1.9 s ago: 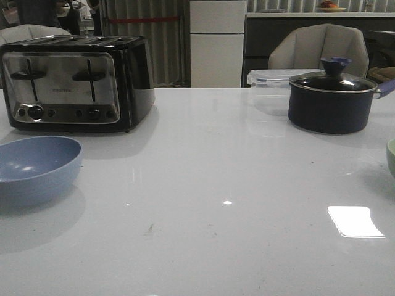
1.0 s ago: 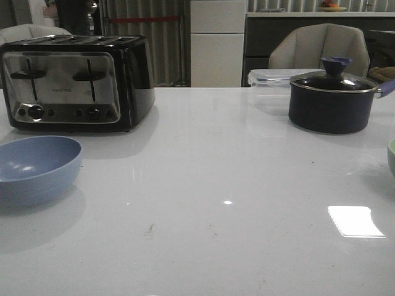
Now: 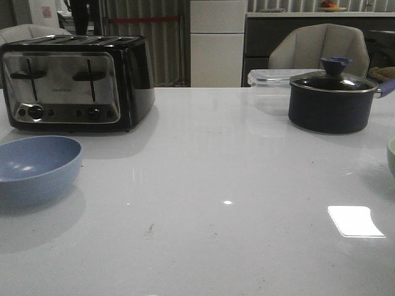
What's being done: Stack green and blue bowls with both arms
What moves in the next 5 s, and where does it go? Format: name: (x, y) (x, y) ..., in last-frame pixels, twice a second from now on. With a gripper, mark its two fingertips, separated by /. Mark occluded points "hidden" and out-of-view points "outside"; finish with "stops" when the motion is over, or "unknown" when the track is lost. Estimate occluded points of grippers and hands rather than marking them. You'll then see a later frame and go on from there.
green bowl: (393, 158) (393, 158) (393, 158) (393, 158) (393, 158) (391, 157) (269, 171) (197, 179) stops
right gripper: outside outside outside outside outside outside (239, 115)/(273, 111) (307, 83)/(343, 74) outside outside outside

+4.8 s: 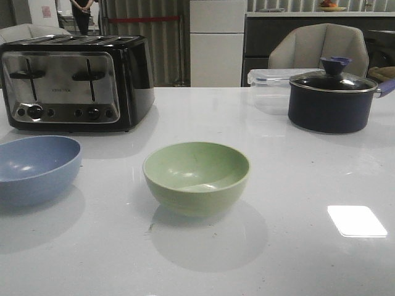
blue bowl: (32, 171) (32, 171) (34, 171) (38, 116) (101, 129) (165, 143) (193, 152) (196, 158) stops
left gripper: outside (0, 164)/(2, 162) (0, 172)/(9, 169) (0, 112)/(3, 109) (63, 123)/(70, 119) (127, 135)/(138, 132) (151, 130)/(169, 129) (145, 113)/(173, 117) (64, 56)/(93, 59) outside outside

